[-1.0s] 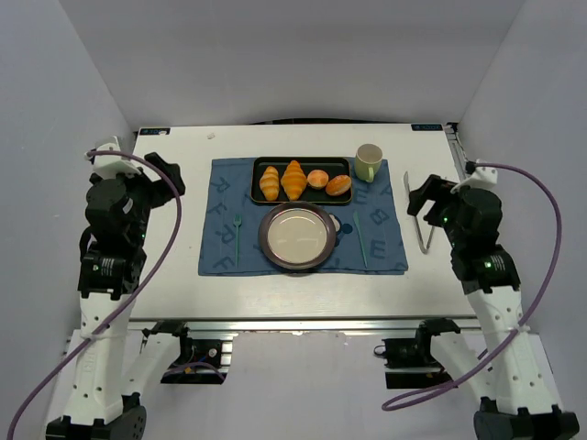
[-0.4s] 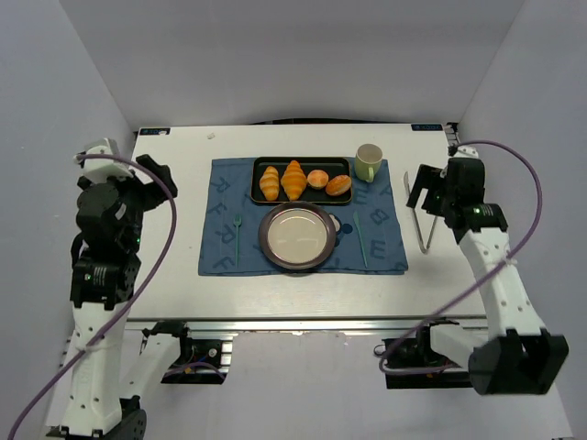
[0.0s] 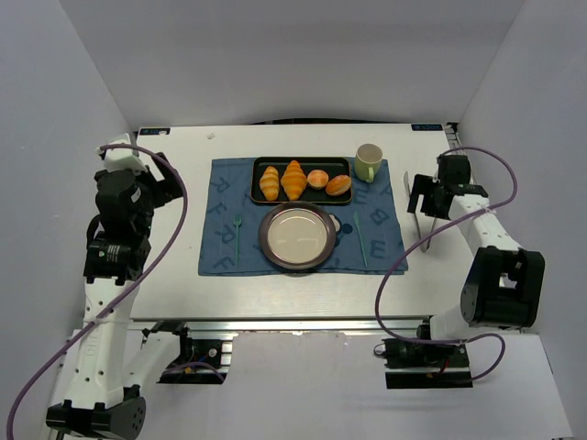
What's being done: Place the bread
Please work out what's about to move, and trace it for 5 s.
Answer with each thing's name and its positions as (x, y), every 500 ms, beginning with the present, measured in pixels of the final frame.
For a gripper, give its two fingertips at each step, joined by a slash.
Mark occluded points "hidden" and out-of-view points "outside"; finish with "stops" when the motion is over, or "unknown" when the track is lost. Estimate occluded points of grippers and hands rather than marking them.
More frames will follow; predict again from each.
metal tongs: (425, 211) (425, 211) (425, 211) (425, 211) (426, 211) (426, 207) (417, 182) (372, 191) (358, 198) (348, 197) (346, 193)
robot's left gripper: (137, 181)/(174, 169) (139, 183)/(175, 172) (137, 185)/(174, 174) (138, 186)/(174, 175) (138, 186)/(174, 175) (138, 187)/(174, 175) (144, 189)/(179, 176) (151, 188)/(185, 176) (153, 188)/(187, 178) (157, 193)/(190, 183) (157, 193)/(191, 184)
robot's right gripper: (413, 210)/(442, 216) (409, 222)/(437, 226) (408, 225)/(435, 230) (411, 216)/(437, 221) (412, 216)/(436, 220) (414, 214)/(435, 218) (403, 185)/(424, 189) (356, 199)/(374, 202) (349, 204)/(368, 209) (340, 201)/(358, 206) (338, 195)/(357, 200)

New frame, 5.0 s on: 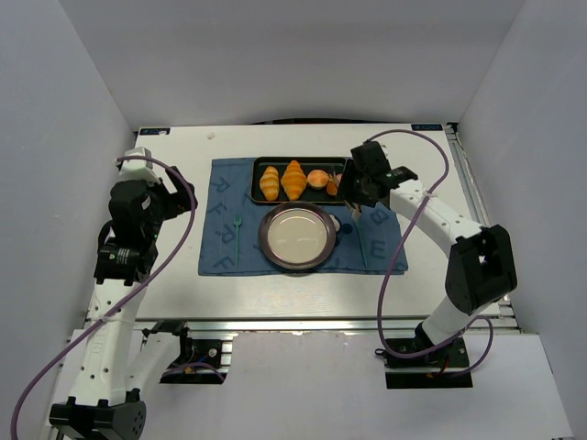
metal tongs: (346, 192) (344, 194) (343, 194) (344, 190) (346, 185) (324, 243) (321, 253) (322, 250) (355, 225) (430, 212) (428, 212)
oval bread roll: (338, 185) (338, 185) (338, 183) (338, 179) (336, 169) (304, 228) (304, 241) stops
robot's left gripper: (157, 193)/(191, 184) (156, 193)/(190, 184) (156, 194)/(191, 185) (156, 194)/(190, 186) (156, 194)/(191, 186) (153, 200)/(187, 190) (154, 205)/(188, 194) (155, 205)/(189, 194) stops
robot's right gripper: (338, 195)/(356, 200) (337, 199)/(355, 203) (335, 200)/(351, 203) (338, 201)/(347, 203) (340, 189)/(349, 191) (321, 250)/(330, 247) (315, 261)/(332, 257) (315, 256)/(335, 251) (342, 232)/(362, 231) (426, 214)/(445, 220) (417, 216)/(434, 220)

